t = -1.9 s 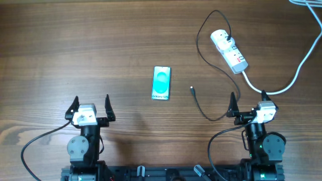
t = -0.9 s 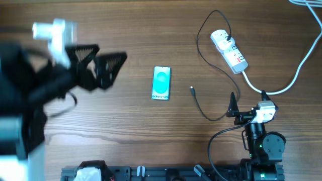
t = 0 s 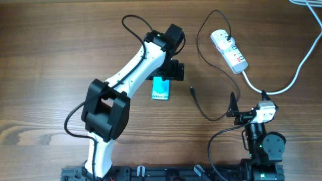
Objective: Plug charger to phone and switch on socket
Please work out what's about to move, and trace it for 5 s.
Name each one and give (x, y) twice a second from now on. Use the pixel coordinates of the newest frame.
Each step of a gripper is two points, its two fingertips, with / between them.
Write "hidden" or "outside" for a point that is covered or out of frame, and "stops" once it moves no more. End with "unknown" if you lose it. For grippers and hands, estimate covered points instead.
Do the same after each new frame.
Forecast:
blue Galaxy S25 phone: (161, 83) (161, 83) (161, 83) (161, 83) (161, 83) (162, 79) (165, 61) (164, 47) (164, 46) hidden hidden
robot's left gripper: (155, 78)/(179, 79) (153, 80)/(175, 80) (150, 83)/(172, 84) (152, 84)/(172, 85) (154, 84)/(170, 85) (157, 82)/(173, 82) (164, 66)/(169, 51) (163, 54)/(165, 35) stops
robot's right gripper: (233, 93)/(261, 91) (233, 93)/(261, 91) (233, 93)/(261, 91) (233, 93)/(261, 91) (233, 93)/(261, 91) (233, 93)/(261, 91) (233, 93)/(261, 91) (219, 100)/(228, 95) (219, 77)/(240, 76) (151, 50)/(173, 49) (156, 46)/(169, 45)

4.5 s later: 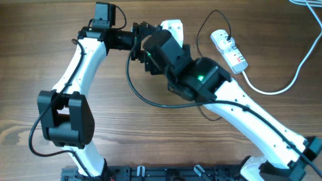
blue Galaxy S25 phone: hidden hidden hidden hidden hidden hidden hidden (147, 38) (128, 54) stops
robot's left gripper: (163, 53)/(165, 34) (163, 53)/(165, 34) (162, 55)/(165, 31) (161, 48)/(162, 36) (161, 49)/(162, 36) (161, 49)/(162, 35) (162, 43)/(162, 42) (146, 38)/(146, 38) (126, 54)/(126, 53) stops
robot's right gripper: (151, 50)/(173, 49) (156, 46)/(169, 45) (167, 43)/(168, 43) (169, 47)/(169, 48) (168, 47)/(168, 48) (165, 48)/(165, 49) (165, 45)/(165, 49) (205, 33)/(234, 50) (186, 97)/(205, 93) (185, 99)/(198, 96) (190, 98)/(195, 97)

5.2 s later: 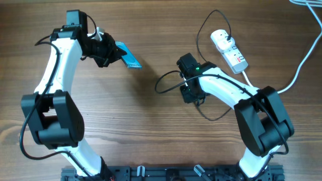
blue Galaxy S25 phone: (127, 55) (138, 44) (157, 42) (159, 43) (163, 44) (163, 43) (165, 44) (165, 44) (164, 43) (152, 38) (134, 37)
robot's left gripper: (126, 54)/(126, 54) (137, 44)/(138, 43) (157, 42)/(157, 42) (161, 43)/(161, 43) (163, 43)/(163, 43) (163, 43)/(163, 43) (165, 44)/(165, 44) (165, 43)/(165, 43) (165, 45)/(165, 45) (139, 36)/(140, 35) (134, 36)/(134, 36)
robot's right gripper: (191, 98)/(194, 97) (180, 88)/(181, 88) (166, 82)/(166, 82) (164, 81)/(164, 81) (165, 81)/(165, 81) (164, 80)/(164, 80) (167, 80)/(167, 80) (166, 79)/(166, 79) (169, 66)/(169, 66) (182, 93)/(182, 93) (183, 105)/(190, 104)

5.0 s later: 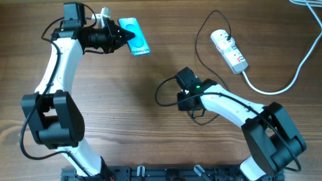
blue Galaxy S25 phone: (134, 37) (134, 37) (134, 37) (137, 36) (153, 34) (156, 35) stops
robot's left gripper: (134, 36)/(134, 36) (134, 37)/(134, 37) (134, 37)/(134, 37) (135, 35)/(136, 34) (156, 36)/(156, 35) stops
robot's right gripper: (184, 105)/(190, 104) (180, 98)/(185, 97) (182, 98)/(185, 98) (182, 102)/(182, 102) (159, 72)/(160, 72) (158, 75)/(158, 75) (163, 72)/(163, 72) (161, 71)/(162, 71) stops

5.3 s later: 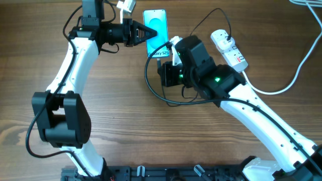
blue Galaxy S25 phone: (156, 33) (156, 33) (156, 33) (156, 33) (156, 33) (156, 32) (154, 32) (153, 31) (151, 30) (157, 35) (162, 60)
black charger cable plug: (159, 63) (160, 63) (160, 63) (159, 62) (159, 62) (159, 62) (158, 61) (157, 60) (155, 58) (158, 62) (164, 83)
robot's left gripper: (156, 34)/(156, 33) (156, 33)/(156, 33) (156, 33)/(156, 33) (156, 33)/(156, 33) (156, 33)/(156, 33) (156, 33)/(156, 33) (156, 33)/(156, 33) (155, 33)/(155, 33) (152, 31)/(152, 31) (160, 37)/(160, 37) (163, 65)/(163, 65)
robot's right gripper: (160, 71)/(160, 71) (161, 71)/(161, 71) (160, 70)/(161, 70) (160, 70)/(161, 70) (160, 69)/(160, 69) (160, 69)/(160, 69) (159, 68)/(159, 68) (159, 66)/(159, 66) (155, 62)/(157, 62) (153, 49)/(166, 47) (219, 45)/(243, 54)

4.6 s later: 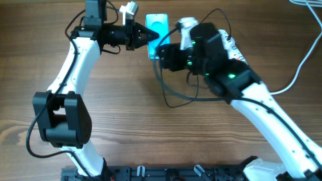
blue Galaxy S25 phone: (158, 37) (163, 66) (162, 73) (164, 75) stops
black charger cable plug: (159, 63) (165, 88) (165, 94) (167, 96) stops
robot's left gripper: (157, 36)/(157, 36) (163, 66)/(163, 66) (160, 73)/(162, 72) (146, 79)/(163, 70) (114, 50)/(135, 42) stops
robot's right gripper: (159, 49)/(175, 47) (223, 47)/(248, 57) (223, 50)/(248, 60) (230, 48)/(255, 57) (249, 40)/(272, 49) (239, 48)/(260, 53) (236, 46)/(256, 51) (235, 46)/(255, 52) (234, 47)/(254, 53) (235, 47)/(254, 55) (237, 49)/(256, 57)

